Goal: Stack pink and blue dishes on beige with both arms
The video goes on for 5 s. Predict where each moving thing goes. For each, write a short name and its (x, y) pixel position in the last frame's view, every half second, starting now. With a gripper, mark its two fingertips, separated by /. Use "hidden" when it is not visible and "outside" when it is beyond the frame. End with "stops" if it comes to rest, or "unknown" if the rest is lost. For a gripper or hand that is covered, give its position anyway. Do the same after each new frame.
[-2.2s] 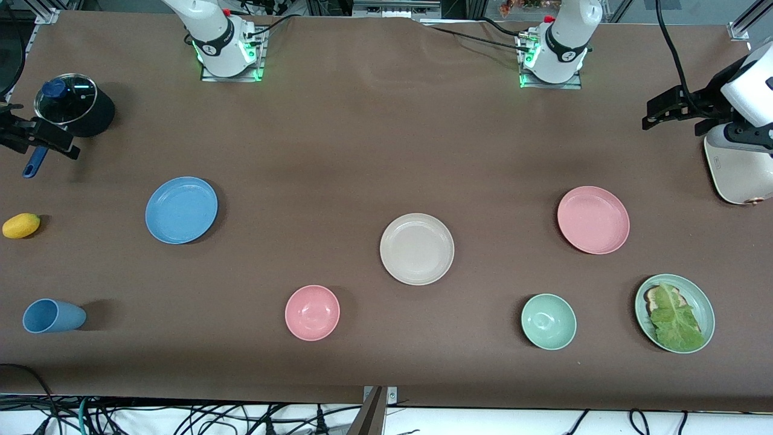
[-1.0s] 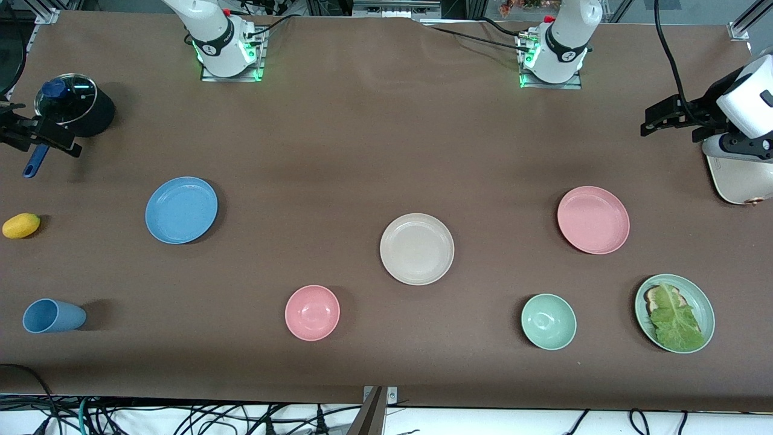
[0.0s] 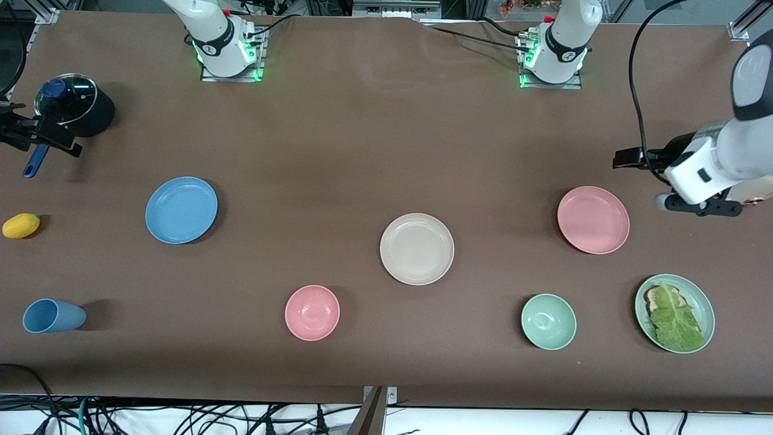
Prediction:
robot's left gripper: (615, 163)/(657, 167) (599, 178)/(637, 182) (620, 199)/(653, 200) (636, 217)/(661, 221) (638, 224)/(659, 231) (637, 227)/(655, 234) (629, 226)/(645, 232) (621, 224)/(637, 230) (616, 222)/(629, 229) (618, 225)/(621, 227) (622, 227)/(623, 227)

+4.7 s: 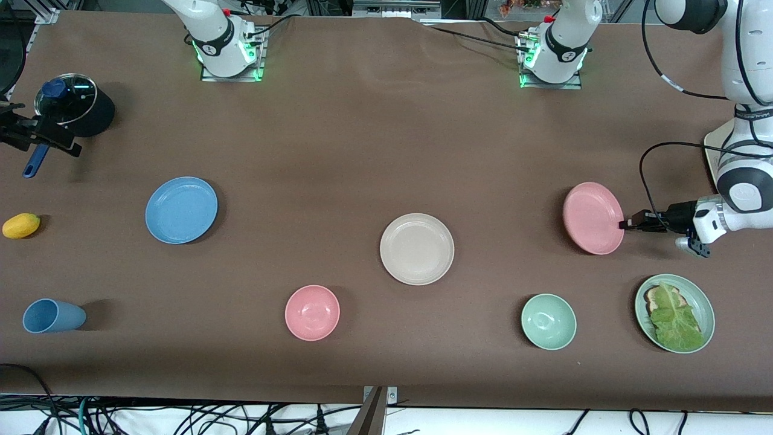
pink plate: (594, 219) (600, 220) (586, 225) (536, 231) (483, 243) (438, 253) (418, 254) (417, 255) (419, 255) (423, 253) (417, 252)
robot's left gripper: (621, 226)/(621, 226) (627, 229)/(628, 230) (621, 232)/(622, 233) (571, 237)/(573, 238) (511, 245)/(512, 245) (474, 253)/(476, 253) (451, 250)/(452, 250) (451, 252)/(452, 252) (452, 252)/(453, 252) (458, 251)/(462, 251) (449, 250)/(474, 251)

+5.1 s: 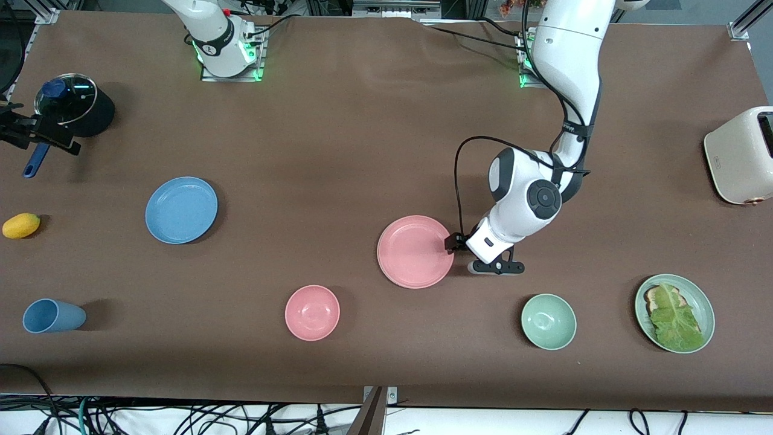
blue plate: (181, 210) (181, 210) (181, 210) (181, 210) (181, 210) (183, 213) (185, 216) (210, 222) (269, 235) (329, 246) (365, 245)
robot's left gripper: (449, 250)/(478, 252) (469, 242)/(500, 244) (544, 233)/(580, 238) (623, 226)/(658, 233) (668, 207)/(709, 216) (677, 172)/(718, 183) (656, 158)/(700, 172) (667, 145)/(722, 158) (682, 147)/(736, 154) (676, 147)/(727, 152) (676, 150)/(726, 153)
robot's right gripper: (29, 145)/(76, 151) (32, 144)/(79, 150) (80, 166)/(117, 173) (111, 201)/(136, 205) (136, 209)/(155, 212) (149, 212)/(162, 214) (157, 213)/(159, 213) (162, 212)/(163, 212) (221, 221)/(223, 221) (293, 236)/(294, 236) (355, 245)/(357, 246)

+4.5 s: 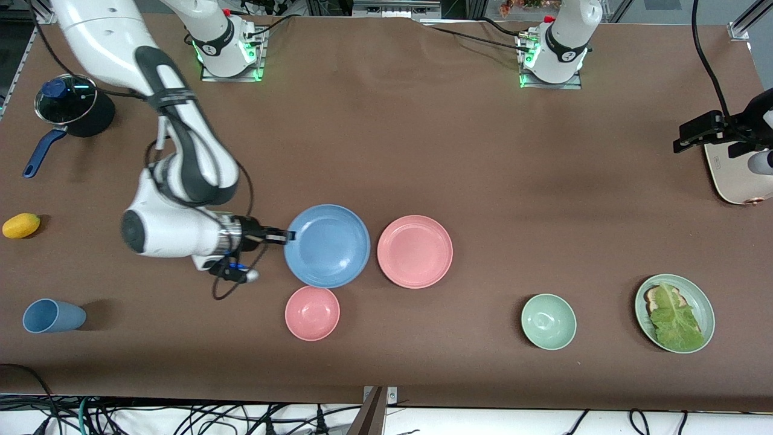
blue plate: (327, 247) (364, 245) (401, 243) (412, 249) stops
robot's right gripper: (290, 235)/(292, 236) (354, 245)/(356, 246) (377, 231)/(379, 231) (375, 232)/(383, 234) (353, 233)/(381, 239) (263, 226)/(296, 225) (188, 226)/(226, 222) (130, 211)/(174, 210) (84, 174)/(130, 175) (80, 143)/(126, 144) (75, 140)/(120, 143)

